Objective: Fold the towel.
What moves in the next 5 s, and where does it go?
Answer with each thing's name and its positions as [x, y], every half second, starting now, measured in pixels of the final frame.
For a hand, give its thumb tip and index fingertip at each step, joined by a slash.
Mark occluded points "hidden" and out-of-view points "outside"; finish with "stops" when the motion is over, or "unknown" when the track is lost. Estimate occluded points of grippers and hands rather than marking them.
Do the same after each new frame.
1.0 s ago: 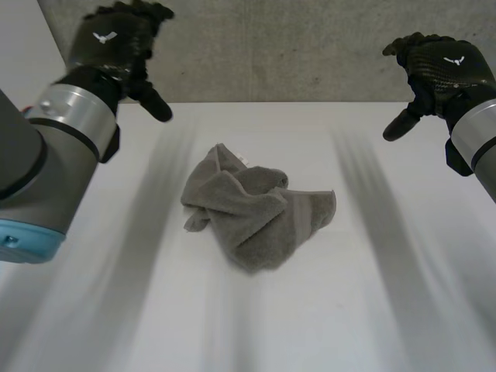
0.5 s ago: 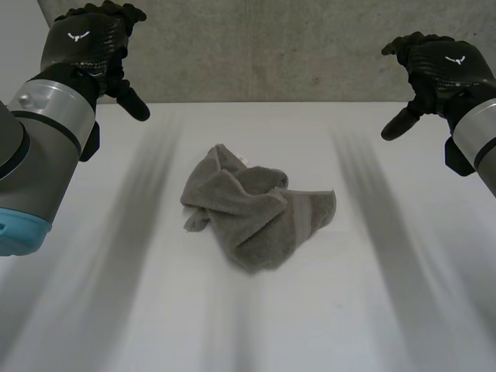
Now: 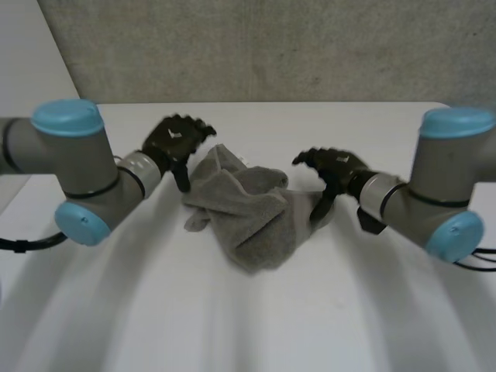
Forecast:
grey towel: [254, 209] [248, 81] [230, 175] [246, 210] [253, 212] [261, 214] [263, 214] [262, 209] [262, 196] [263, 211] [260, 205]
left hand: [185, 189]/[214, 133] [167, 23]/[167, 4] [169, 176]/[179, 142] [177, 236]/[205, 167] [193, 221]/[216, 174] [209, 205]/[226, 182] [215, 198]/[229, 183] [194, 189]/[207, 171] [111, 177]/[123, 148] [97, 211]/[106, 181] [122, 190]/[128, 139]
right hand: [314, 219]/[295, 162] [347, 25]/[343, 6] [331, 161]/[322, 141] [378, 209]/[364, 188] [383, 214]/[369, 195] [388, 219]/[374, 202] [390, 220]/[377, 204] [398, 210]/[384, 194] [422, 189]/[405, 171] [413, 215]/[392, 196] [396, 201]/[373, 159]

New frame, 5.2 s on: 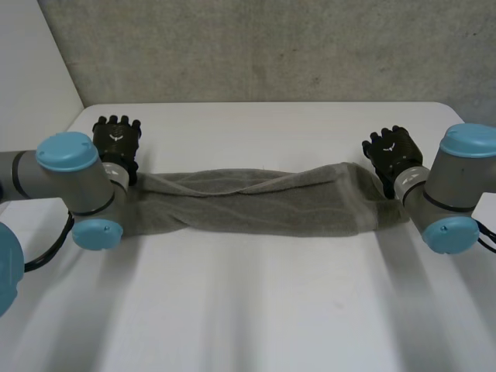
grey towel: [259, 203] [259, 204] [270, 209] [282, 214] [293, 219] [292, 219] [291, 220] [296, 221] [329, 227] [283, 222] [274, 228]
left hand: [133, 181]/[137, 122] [126, 196]/[142, 133] [141, 202]/[159, 144] [155, 207]/[176, 155] [170, 213]/[194, 166] [168, 227]/[195, 177] [166, 241]/[195, 189] [164, 248]/[195, 192] [157, 222]/[188, 161] [145, 185]/[169, 115] [182, 210]/[207, 140]
right hand: [389, 195]/[366, 145] [389, 222]/[360, 171] [389, 221]/[360, 174] [389, 219]/[360, 177] [388, 217]/[360, 180] [399, 231]/[370, 186] [409, 245]/[379, 193] [430, 248]/[403, 197] [494, 211]/[487, 191] [277, 172]/[257, 151] [273, 242]/[255, 202]

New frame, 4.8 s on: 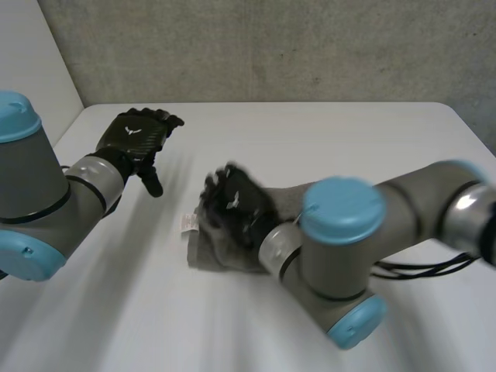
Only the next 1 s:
grey towel: [274, 228] [274, 228] [247, 229]
left hand: [157, 194]/[182, 123] [219, 233]/[243, 165] [182, 178]/[195, 97]
right hand: [215, 223]/[204, 197] [360, 270]/[331, 209] [276, 195]/[256, 165]

